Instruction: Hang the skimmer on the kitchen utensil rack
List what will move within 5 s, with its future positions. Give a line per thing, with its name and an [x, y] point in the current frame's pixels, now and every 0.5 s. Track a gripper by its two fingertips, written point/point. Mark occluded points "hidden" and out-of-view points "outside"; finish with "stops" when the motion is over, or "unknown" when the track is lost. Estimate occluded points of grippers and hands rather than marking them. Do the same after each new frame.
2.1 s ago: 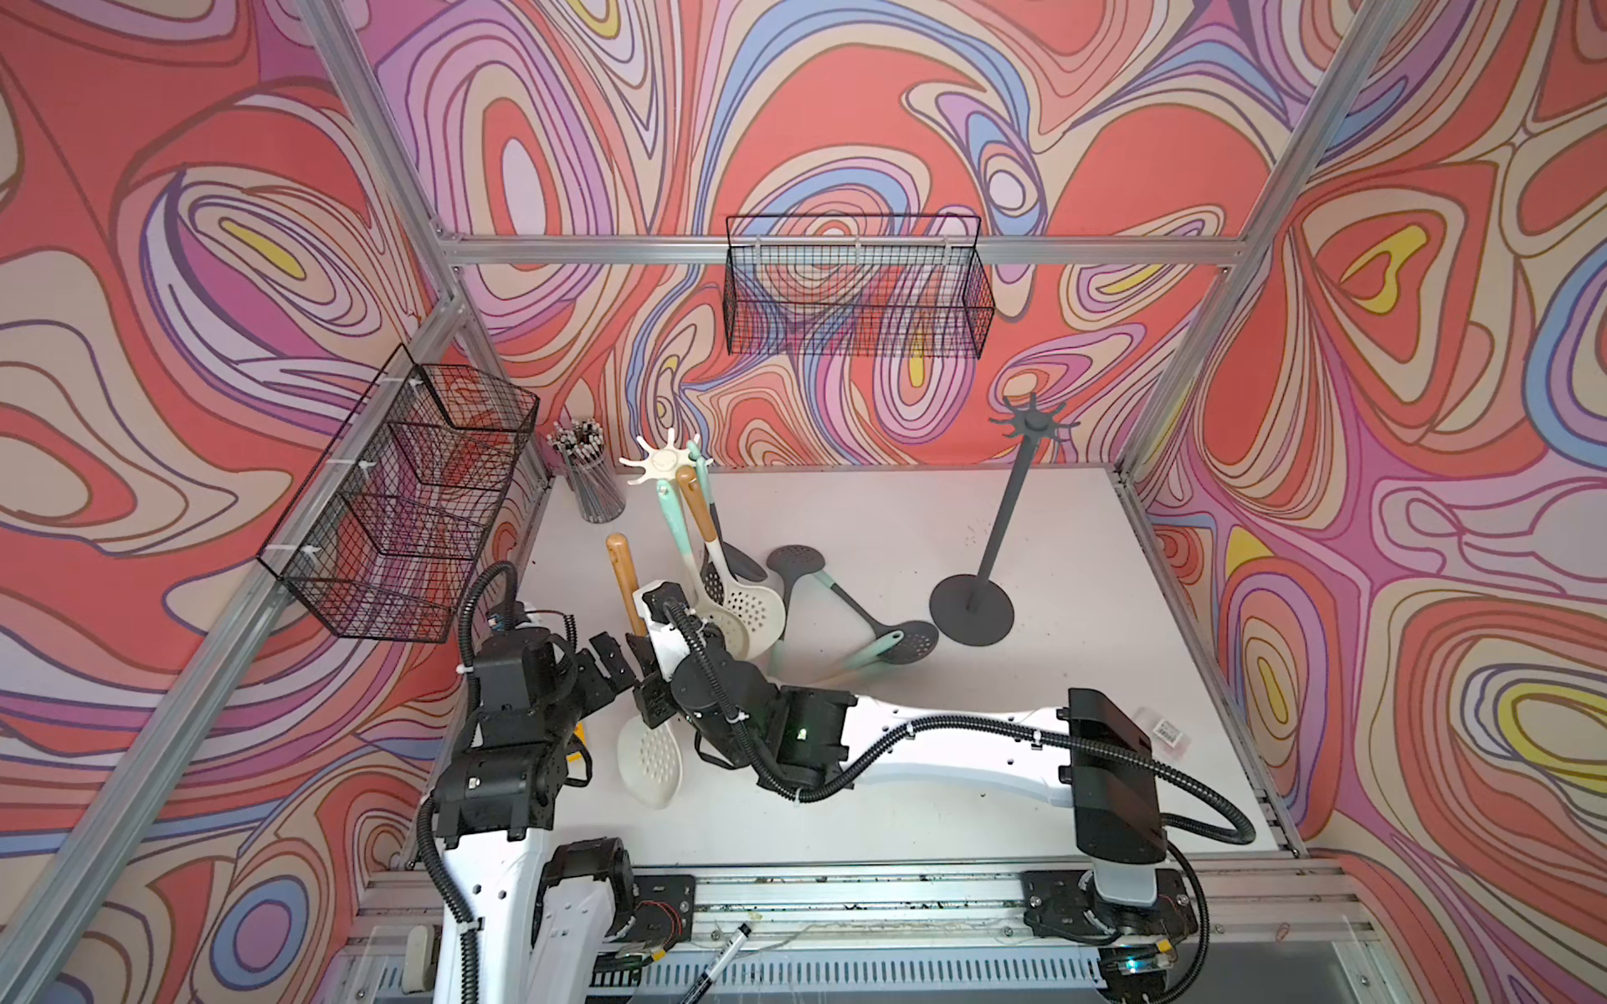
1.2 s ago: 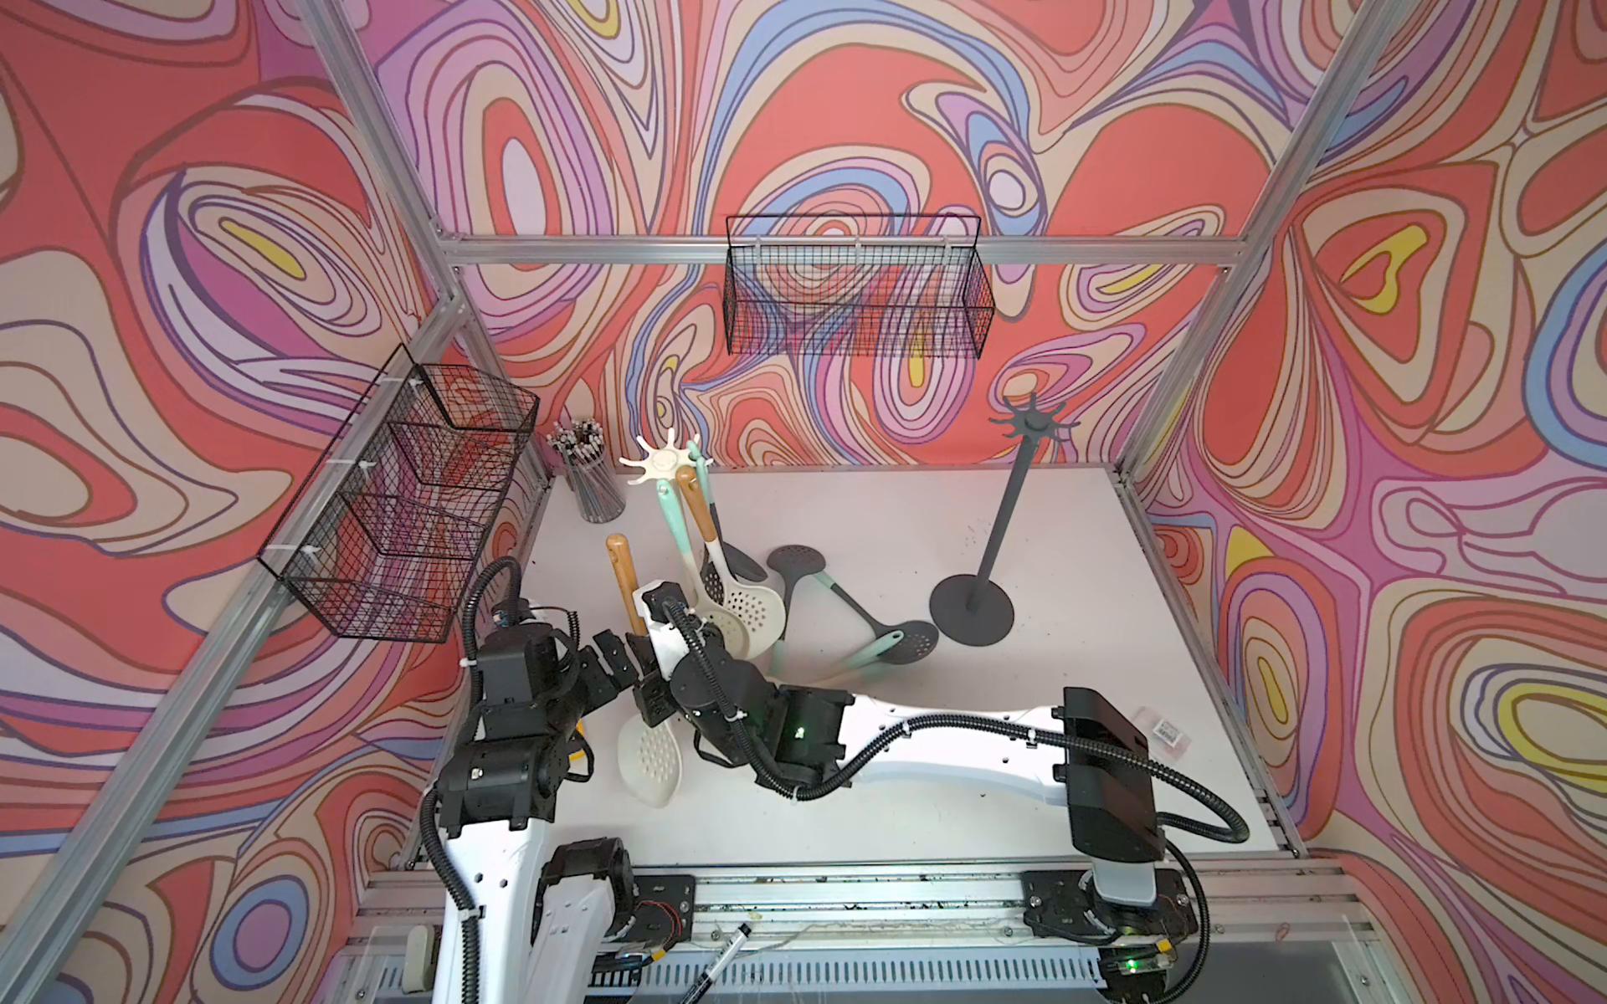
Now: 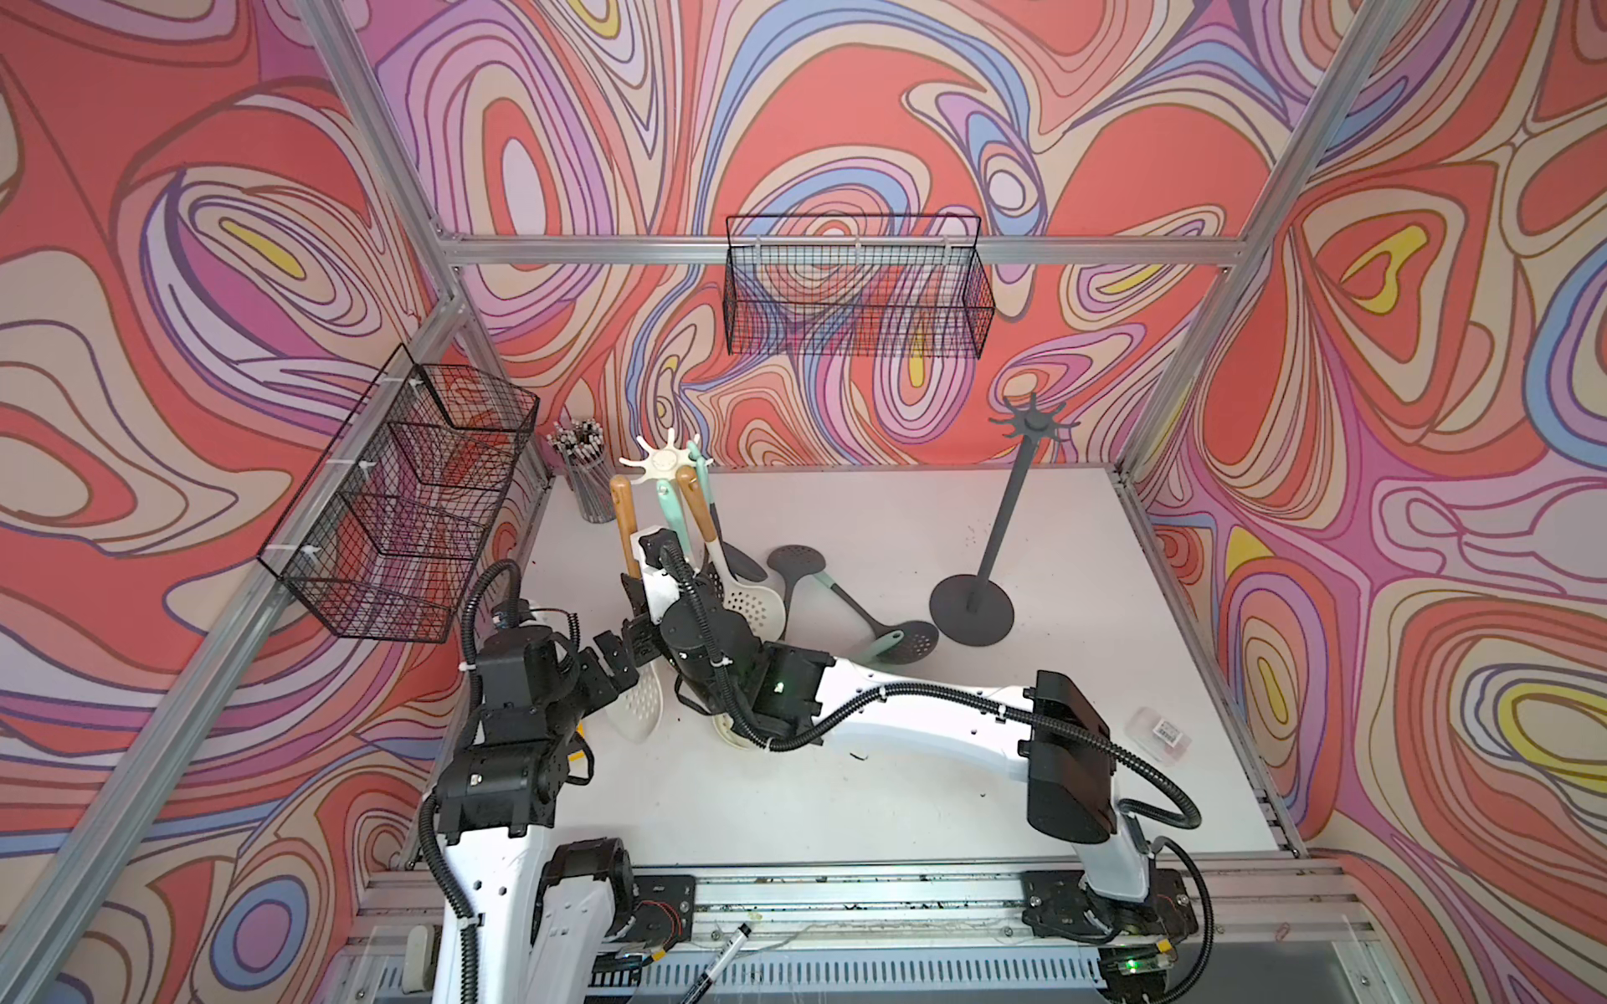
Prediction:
cream skimmer with wooden handle: [630, 620] [641, 611] [640, 612] [634, 617] [631, 612] [632, 604] [631, 611] [636, 616] [653, 606] [670, 597] [684, 590]
robot's right gripper: [626, 575]/[634, 571] [639, 568]/[646, 566] [639, 567]/[647, 564] [629, 576]/[637, 572] [624, 566]/[632, 563] [625, 564]/[633, 561] [623, 570]/[631, 567] [626, 575]/[633, 572] [634, 570]/[641, 567] [634, 571]/[650, 565] [631, 571]/[670, 558]

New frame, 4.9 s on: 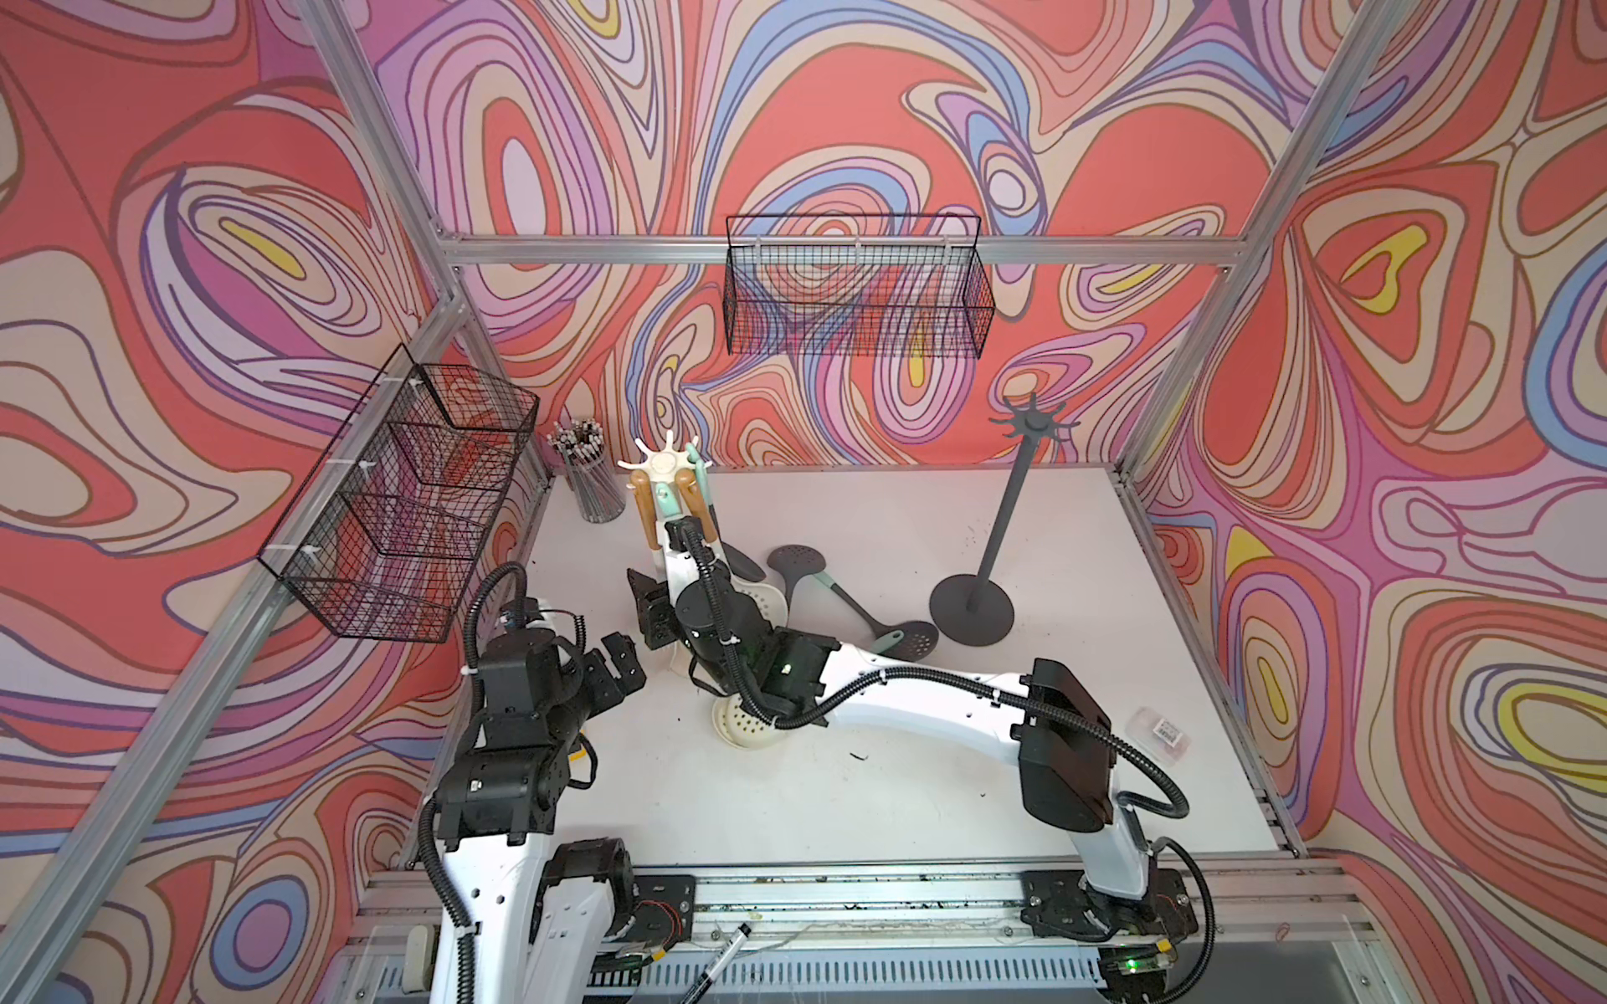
dark grey skimmer with mint handle: [788, 605] [788, 605] [788, 605] [788, 605] [788, 605] [788, 605] [788, 605] [790, 604] [806, 595] [836, 571] [860, 571]
robot's left gripper: [561, 675]/[629, 641] [565, 672]/[632, 639] [579, 673]/[645, 642] [596, 670]/[659, 642] [605, 677]/[668, 651] [612, 679]/[674, 654] [613, 678]/[675, 653] [614, 678]/[675, 653] [616, 677]/[677, 654] [661, 660]/[713, 658] [691, 648]/[735, 660]
robot's right gripper: [630, 571]/[666, 559] [650, 585]/[693, 569] [742, 620]/[783, 604] [874, 636]/[907, 640] [843, 598]/[871, 601] [796, 612]/[818, 617] [778, 606]/[796, 614] [769, 604]/[783, 611] [786, 588]/[788, 589] [825, 536]/[826, 536] [845, 559]/[846, 560]

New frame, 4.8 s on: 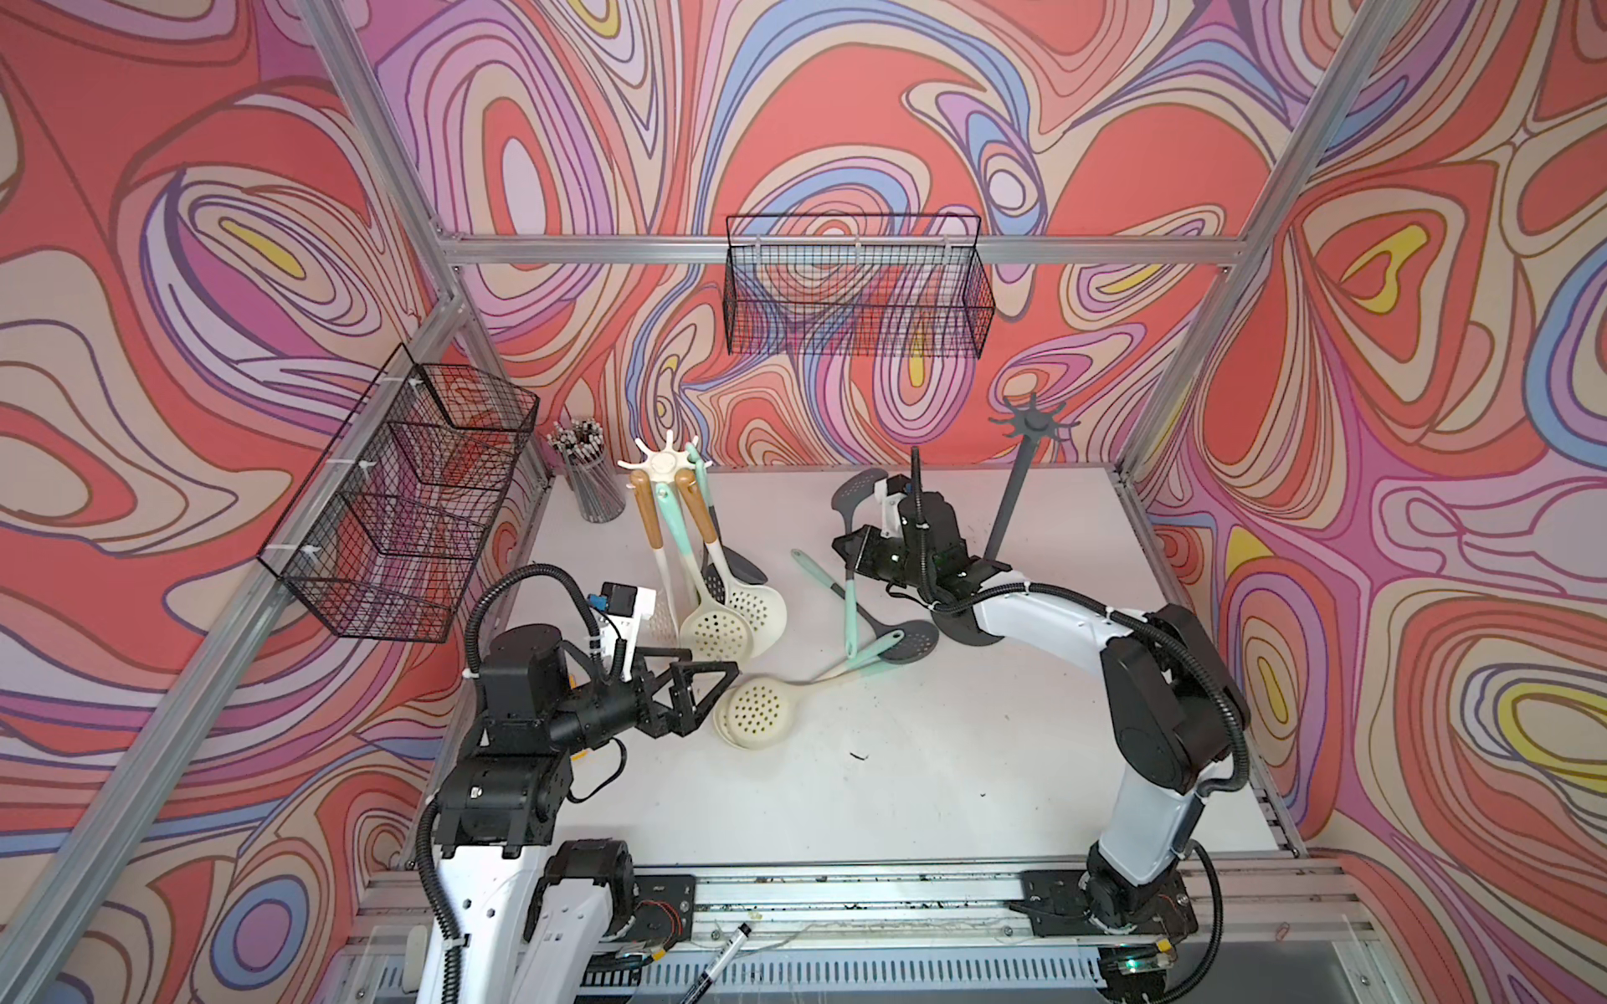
dark grey skimmer with mint handle: [854, 557] [869, 592] [879, 597] [884, 587] [882, 581] [879, 578] [877, 577] [875, 577] [868, 577] [828, 561] [839, 557]
robot's left gripper: [691, 655]/[734, 668] [724, 639]/[771, 667] [813, 631]/[847, 698] [865, 649]/[873, 699] [887, 635]/[890, 668] [861, 604]/[870, 637] [888, 596]/[895, 628] [902, 602]/[904, 615] [898, 601]/[899, 610] [861, 558]/[865, 567] [836, 506]/[842, 515]
robot's right gripper: [835, 543]/[836, 543] [851, 573]/[852, 573] [862, 572]/[863, 573] [865, 557]/[865, 559] [859, 555]/[859, 556] [858, 551]/[857, 552] [855, 552]/[855, 553] [854, 551]/[854, 553] [852, 540]/[852, 557] [881, 532]/[884, 551] [896, 568]/[908, 561]

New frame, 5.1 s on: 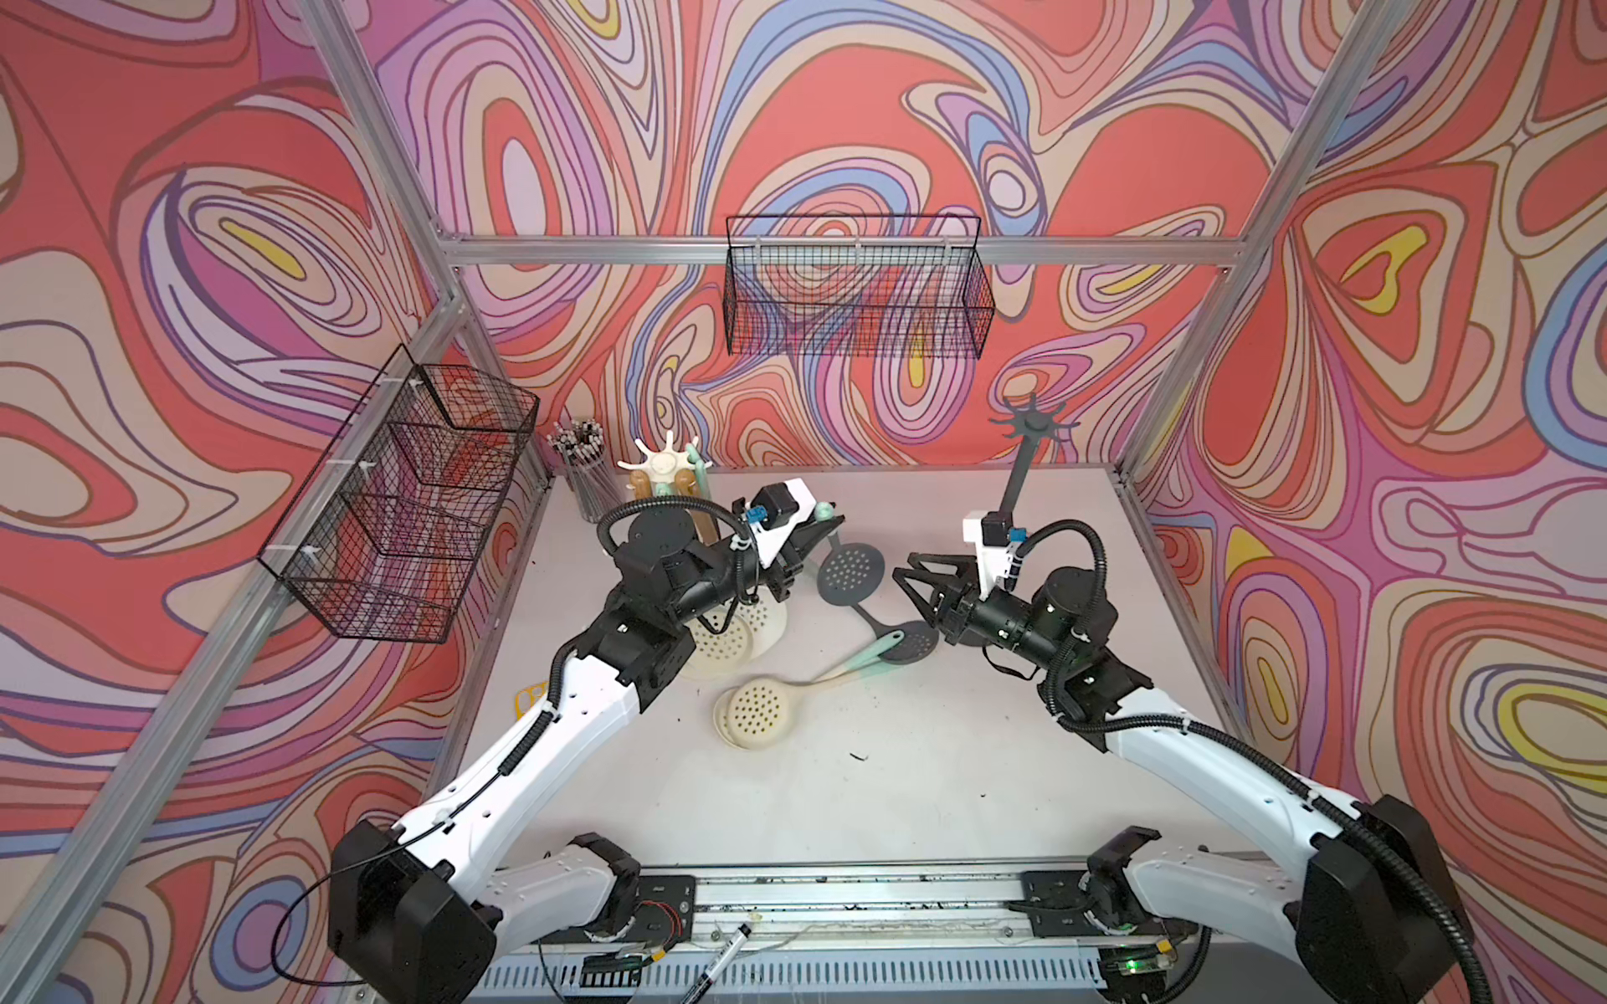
dark grey skimmer with mint handle: [844, 557] [893, 598] [906, 610] [917, 612] [936, 598] [941, 576] [943, 557] [946, 538] [948, 548] [950, 564] [955, 575]
robot's left gripper: [836, 509]/[841, 518] [877, 527]/[880, 537] [886, 530]/[887, 539] [873, 500]/[887, 557] [790, 525]/[839, 574] [768, 564]/[820, 609] [772, 567]/[822, 612] [775, 569]/[825, 613] [777, 569]/[826, 613] stops
robot's right gripper: [894, 571]/[907, 559] [882, 576]/[891, 551] [876, 587]/[878, 578] [891, 593]/[892, 591] [937, 570]/[939, 569] [938, 538]/[939, 538] [946, 515]/[947, 515] [950, 515]/[952, 515] [930, 523]/[932, 523] [931, 551]/[933, 550] [951, 553]/[953, 553]

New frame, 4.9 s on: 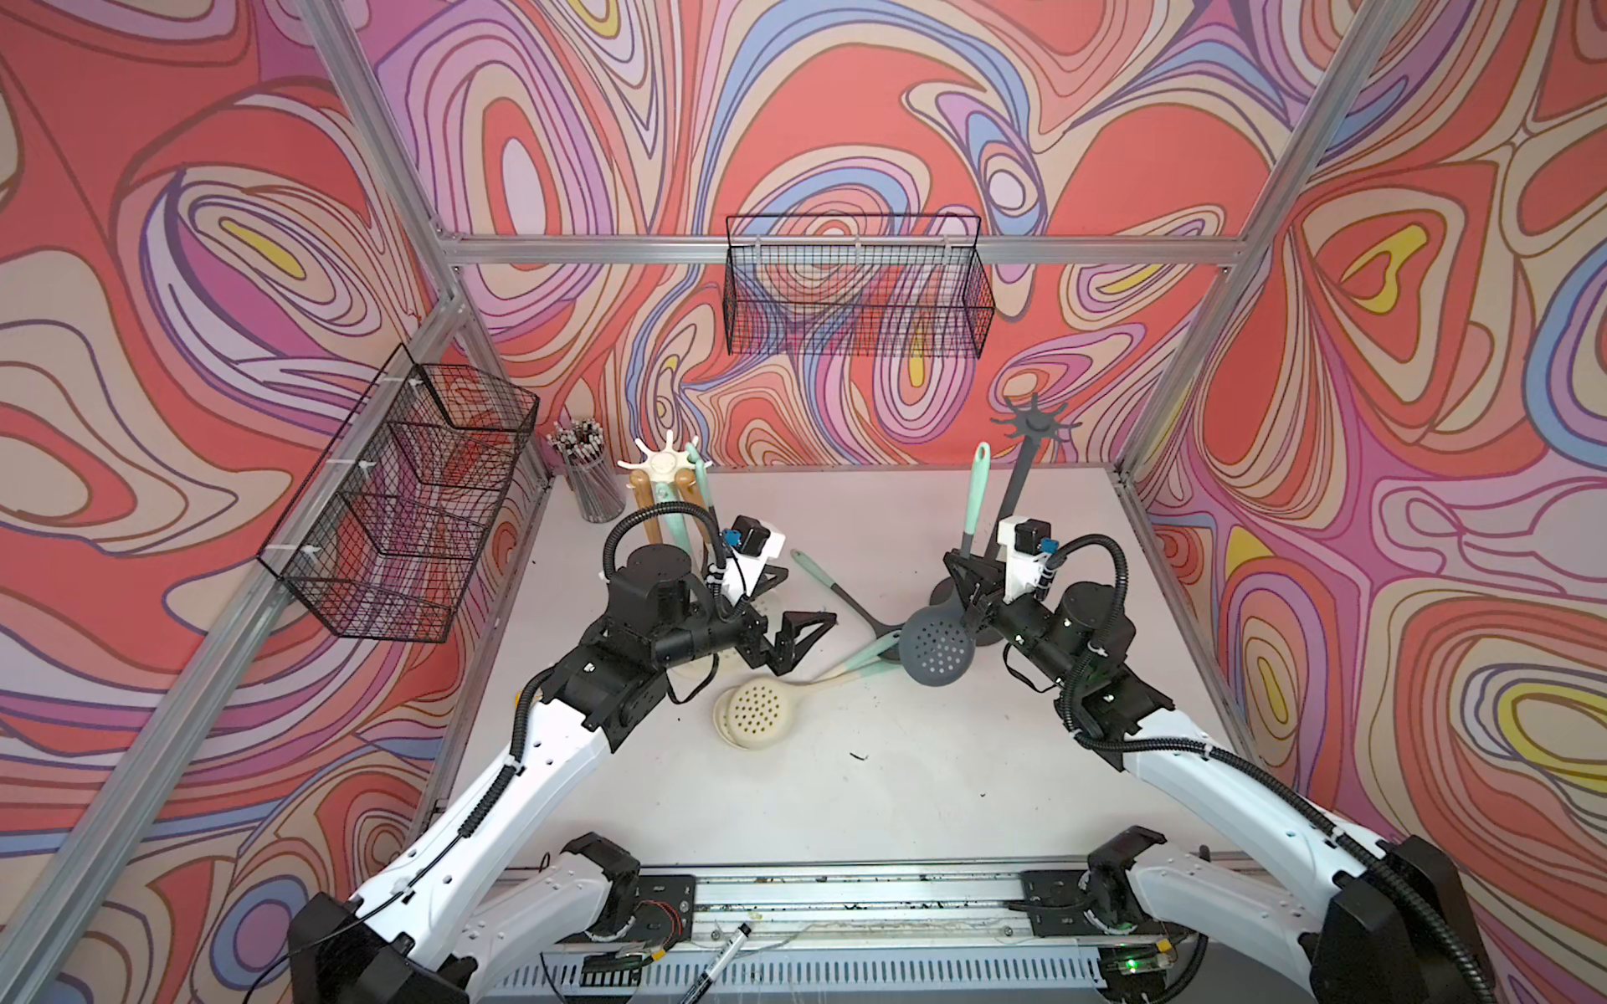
dark grey skimmer with mint handle: [952, 577] [969, 565] [967, 565] [960, 568] [957, 564] [959, 560] [961, 558] [963, 551] stops
robot's right gripper: [947, 555]/[949, 554] [968, 543]/[969, 542] [963, 542]/[964, 542] [954, 549]/[955, 548] [954, 542]/[955, 542] [955, 540]/[957, 539] [958, 539]/[960, 538] [956, 528]/[976, 523] [975, 588]/[1000, 583] [880, 681]/[904, 673] [885, 674]/[904, 682]

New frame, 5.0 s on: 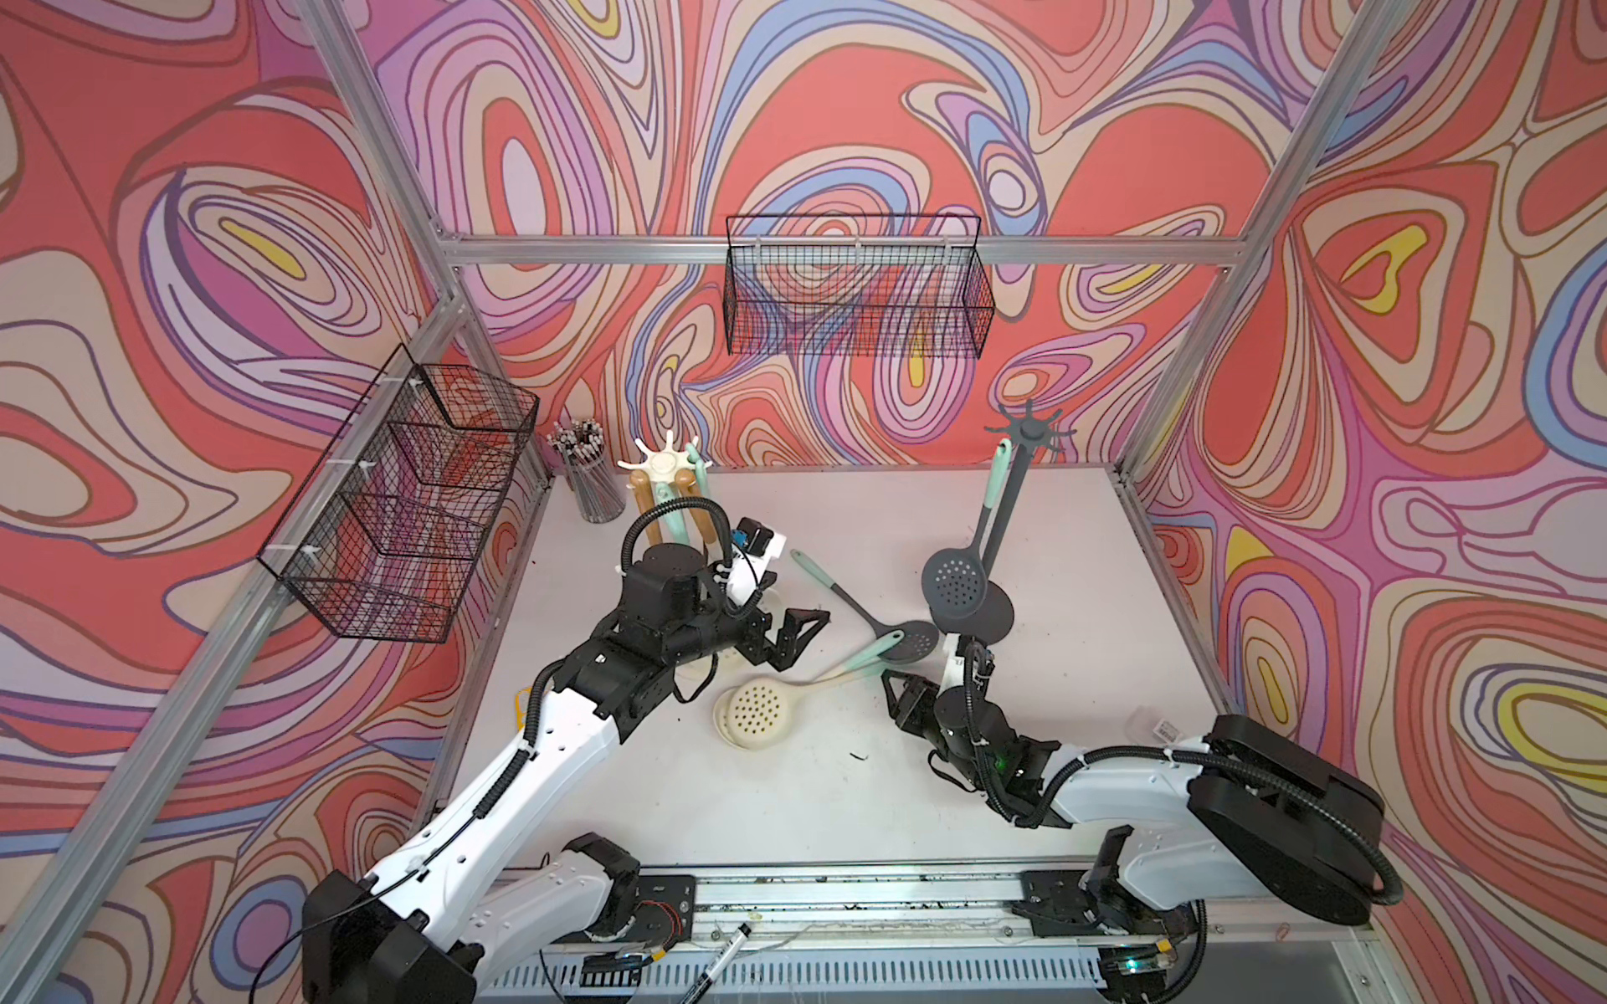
cream skimmer with mint handle: [803, 690] [803, 690] [803, 690] [814, 686] [824, 683] [836, 650] [856, 630] [859, 645] [863, 636] [868, 627] [871, 620]
robot's left gripper: [776, 578]/[826, 616] [772, 572]/[823, 612] [773, 572]/[824, 612] [773, 572]/[824, 613] [774, 573]/[824, 614] [779, 579]/[830, 623] [823, 614]/[858, 673] [853, 612]/[874, 643] [869, 631]/[874, 637] [860, 603]/[864, 608] [878, 593]/[881, 597]
robot's right gripper: [885, 674]/[904, 682] [882, 680]/[888, 695] [870, 667]/[871, 683] [867, 661]/[867, 664] [874, 649]/[875, 650] [869, 610]/[870, 611] [869, 591]/[871, 591] [879, 601]/[881, 601] [872, 602]/[884, 601] [901, 608]/[920, 592] [879, 647]/[897, 623]

